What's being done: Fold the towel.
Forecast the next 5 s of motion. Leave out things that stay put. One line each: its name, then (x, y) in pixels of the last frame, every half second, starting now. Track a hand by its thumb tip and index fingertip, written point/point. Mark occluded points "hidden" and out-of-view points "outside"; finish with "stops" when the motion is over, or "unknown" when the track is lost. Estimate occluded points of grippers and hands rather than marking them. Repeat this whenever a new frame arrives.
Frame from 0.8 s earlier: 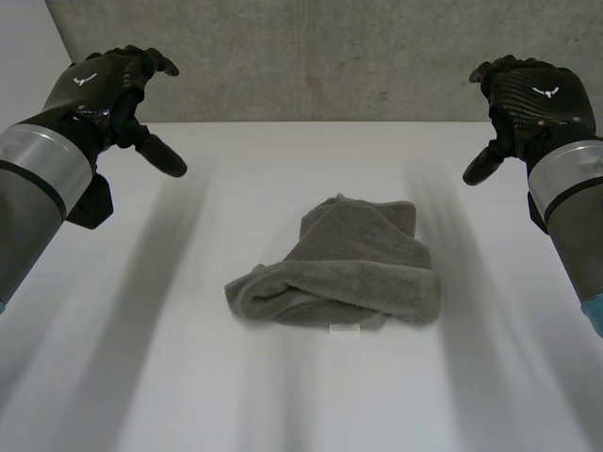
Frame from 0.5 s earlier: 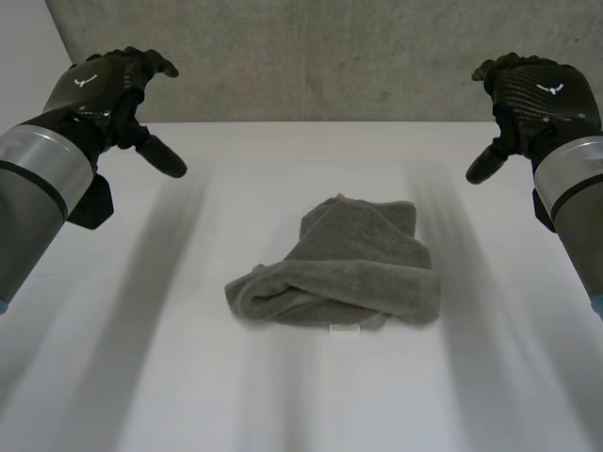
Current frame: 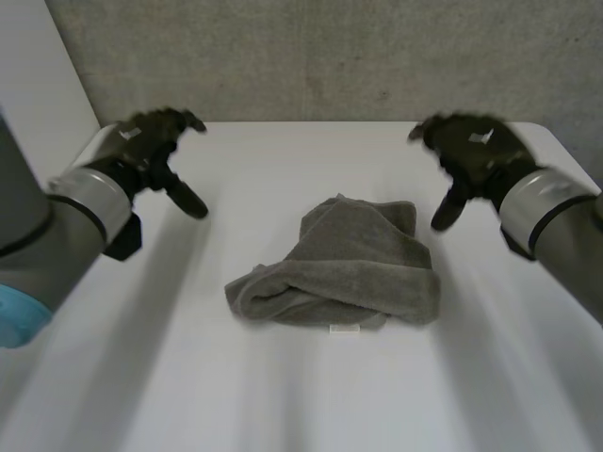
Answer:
gray towel: (346, 268) (347, 269) (351, 270) (353, 271) (344, 209) (339, 237) (337, 252) (337, 258) (337, 265) (337, 254) (337, 244)
left hand: (204, 214)/(204, 130) (249, 309)/(264, 274) (263, 337)/(284, 278) (258, 314)/(276, 285) (253, 184)/(264, 148) (234, 271)/(254, 235) (219, 308)/(242, 271) (205, 310)/(229, 274) (191, 313)/(215, 277) (159, 279)/(177, 245) (126, 246)/(139, 214)
right hand: (436, 228)/(411, 139) (415, 316)/(387, 264) (421, 296)/(393, 257) (430, 292)/(404, 264) (420, 170)/(401, 138) (421, 259)/(393, 221) (435, 297)/(405, 259) (458, 301)/(429, 266) (481, 305)/(454, 274) (507, 274)/(485, 245) (533, 243)/(516, 215)

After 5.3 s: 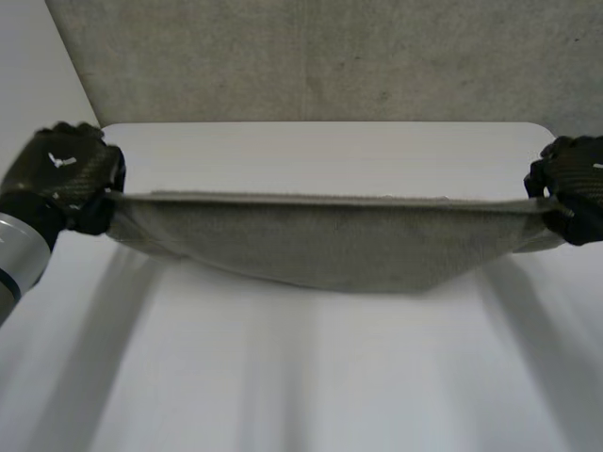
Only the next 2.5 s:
gray towel: (336, 238) (336, 256) (335, 274) (335, 280) (335, 268) (335, 266)
left hand: (106, 226)/(116, 195) (123, 239)/(135, 211) (140, 252)/(155, 227) (157, 258)/(174, 228) (175, 254)/(191, 208) (159, 262)/(178, 196)
right hand: (548, 224)/(534, 198) (527, 238)/(507, 211) (506, 252)/(481, 224) (487, 258)/(459, 223) (471, 252)/(444, 203) (497, 263)/(468, 190)

